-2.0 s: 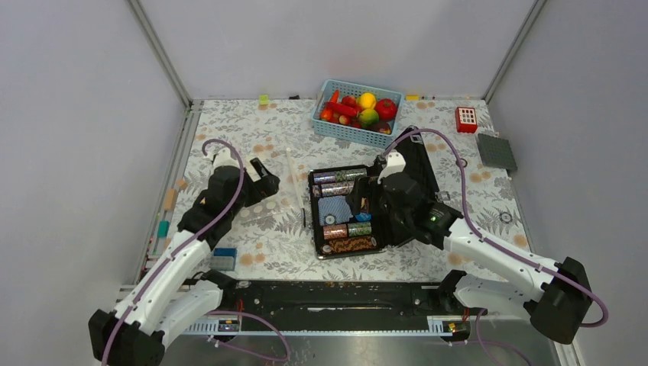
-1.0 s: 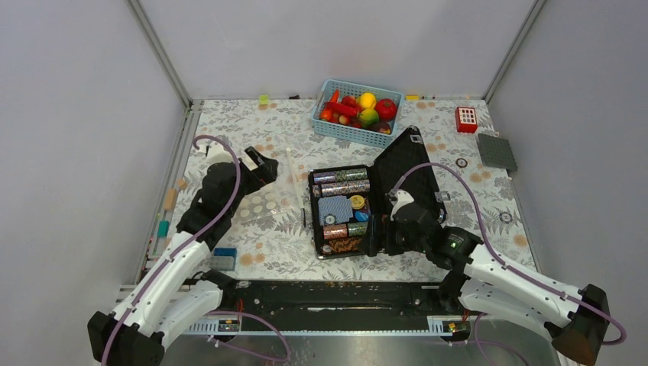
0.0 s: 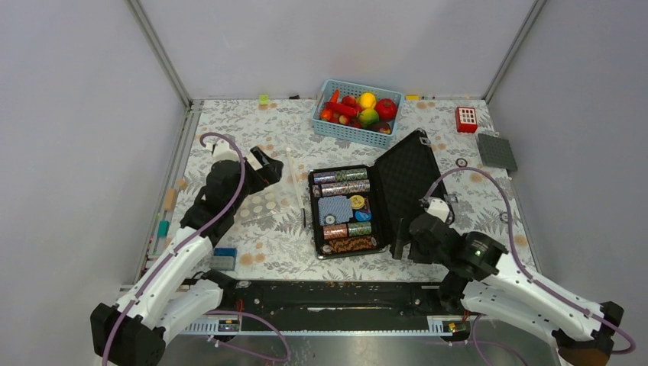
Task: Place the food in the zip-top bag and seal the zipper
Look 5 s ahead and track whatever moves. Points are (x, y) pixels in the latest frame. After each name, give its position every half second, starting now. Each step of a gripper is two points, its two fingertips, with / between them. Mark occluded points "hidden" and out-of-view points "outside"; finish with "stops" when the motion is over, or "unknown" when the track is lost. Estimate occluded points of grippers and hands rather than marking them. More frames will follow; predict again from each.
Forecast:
open black poker chip case: (379, 198) (375, 197) (375, 193) (384, 189) (398, 187) (423, 185) (439, 179) (451, 175) (456, 174) stops
robot's left gripper: (256, 173)/(281, 162) (257, 173)/(281, 163) (257, 173)/(281, 163) (259, 173)/(283, 163) (259, 174)/(284, 164) (261, 171)/(286, 161) (263, 167)/(288, 157) (265, 163)/(291, 152) (266, 167)/(291, 157) (270, 172)/(295, 162) (270, 173)/(295, 163)
robot's right gripper: (391, 249)/(419, 251) (410, 236)/(439, 242) (420, 217)/(428, 220) (446, 200)/(452, 203) (474, 185)/(477, 187) (507, 174)/(509, 175) (531, 162)/(533, 163) (533, 145)/(546, 151) (535, 113)/(569, 133) (381, 134)/(405, 122) (365, 139)/(384, 126)

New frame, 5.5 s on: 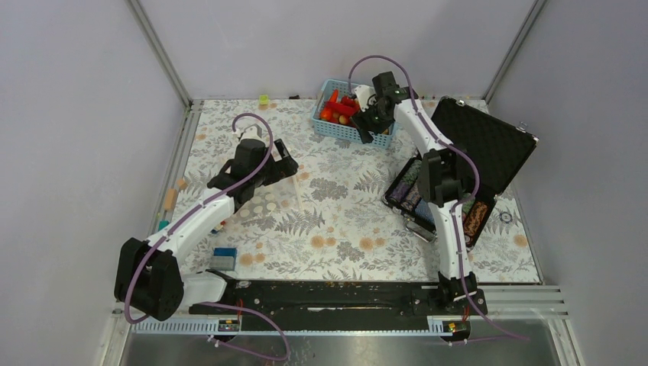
light blue plastic basket: (357, 113) (351, 123) (351, 149) (348, 161) stops
bunch of small red fruit: (344, 112) (340, 117) (343, 141) (338, 153) stops
large red tomato: hidden hidden (375, 165) hidden (372, 178) (372, 178) (372, 178) (372, 178) (372, 178) hidden hidden
dark red apple: (382, 127) (369, 145) hidden (339, 186) stops
orange carrot: (332, 102) (335, 106) (349, 125) (342, 136) stops
robot's left gripper: (271, 174)/(296, 164) (270, 177)/(295, 167) (269, 179)/(293, 168) (266, 186)/(291, 174) (272, 177)/(298, 168) (277, 179)/(299, 173) (279, 184)/(295, 181) (289, 183)/(289, 183) (288, 183)/(288, 183) (294, 187)/(294, 187) (294, 186)/(294, 186)
robot's right gripper: (362, 143)/(376, 130) (346, 159)/(354, 150) (331, 189)/(338, 185) (319, 197)/(331, 194) (348, 170)/(376, 167) (374, 180)/(404, 181) (377, 179)/(407, 181) (378, 179)/(407, 181) (372, 182)/(402, 182) (341, 181)/(366, 178) (307, 175)/(331, 174)

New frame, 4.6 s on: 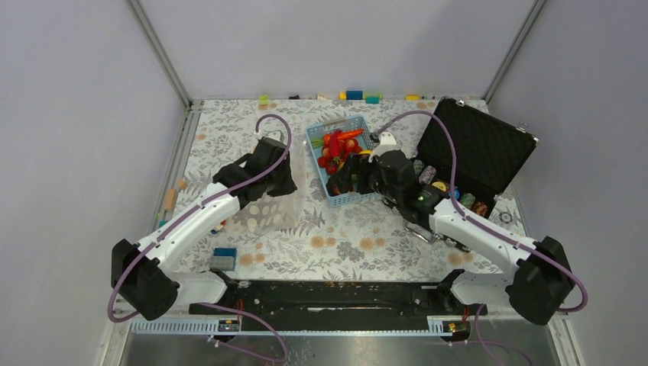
clear dotted zip-top bag: (271, 189) (273, 189) (277, 191) (280, 194) (284, 191) (279, 192) (276, 187) stops
robot's left gripper: (294, 187)/(294, 187) (294, 188)/(294, 188) (291, 187)/(292, 187) (260, 190)/(260, 190) (255, 189)/(255, 188) (271, 192)/(272, 192) (274, 182)/(274, 182) stops
robot's right gripper: (332, 177)/(356, 174) (302, 175)/(326, 174) (300, 183)/(319, 183) (317, 188)/(317, 188) (325, 191)/(327, 190) (302, 192)/(322, 178) (345, 162)/(371, 160) (331, 143)/(355, 143) (327, 157)/(350, 156) (326, 161)/(344, 164) (325, 161)/(339, 166)

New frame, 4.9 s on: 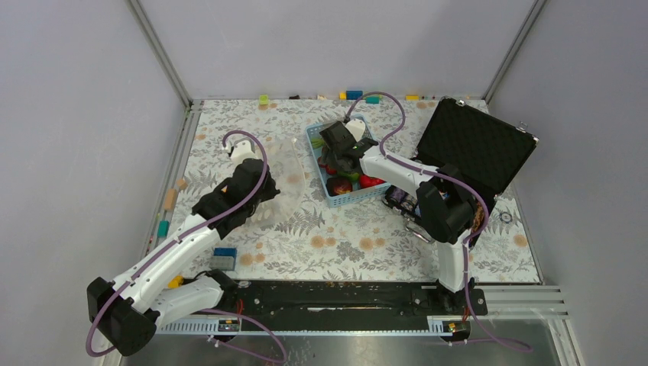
bunch of small red fruit: (338, 154) (338, 153) (340, 150) (348, 147) (339, 166) (315, 194) (312, 193) (322, 186) (318, 179) (316, 177) (322, 192)
robot's left gripper: (273, 181)/(273, 181) (272, 181)/(273, 181) (273, 181)/(273, 181) (281, 182)/(281, 182) (286, 182)/(286, 182) (290, 180)/(291, 180) (290, 181)/(290, 181) (289, 181)/(289, 181) (293, 184)/(294, 184) stops
robot's right gripper: (325, 161)/(340, 166) (329, 164)/(336, 167) (343, 161)/(344, 161) (360, 152)/(362, 151) (359, 174)/(361, 173) (334, 194)/(334, 193) (336, 195)/(337, 194) (342, 187)/(344, 186) (334, 182)/(335, 181) (338, 181)/(339, 180) (348, 204)/(349, 203)

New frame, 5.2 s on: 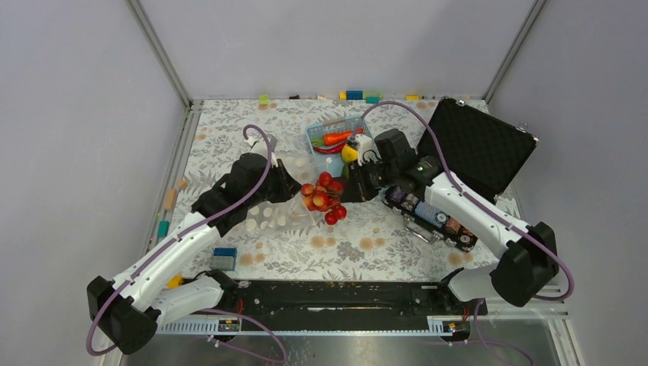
clear dotted zip-top bag: (281, 193) (290, 201) (294, 212) stops
bunch of small red fruit: (324, 197) (311, 187) (297, 211) (291, 218) (288, 218) stops
green-yellow mango: (351, 172) hidden hidden hidden (351, 173) (351, 173) (351, 173) (352, 170) (352, 166) (339, 177) (322, 199)
robot's right gripper: (341, 199)/(342, 199) (323, 177)/(325, 177) (309, 197)/(318, 193) (315, 186)/(338, 177) (341, 157)/(368, 156) (342, 167)/(367, 166) (341, 169)/(365, 169) (343, 169)/(361, 169) (345, 157)/(363, 156) (331, 165)/(347, 164) (309, 185)/(324, 184)

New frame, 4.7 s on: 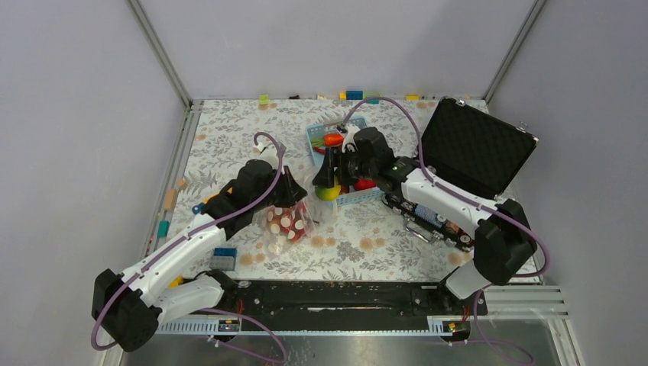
green-yellow mango: (327, 189) (319, 206) (317, 210) stops
large red tomato: (363, 180) (361, 181) (361, 181) (361, 181) (361, 180) (361, 179) (363, 177) (349, 176) (323, 192) (314, 194) (311, 194)
robot's right gripper: (314, 181)/(329, 179) (305, 190)/(325, 190) (311, 184)/(334, 181) (346, 168)/(374, 166) (349, 172)/(376, 171) (350, 176)/(373, 175) (352, 173)/(375, 172) (344, 169)/(366, 168) (314, 192)/(330, 192) (303, 183)/(321, 188) (303, 184)/(325, 187)

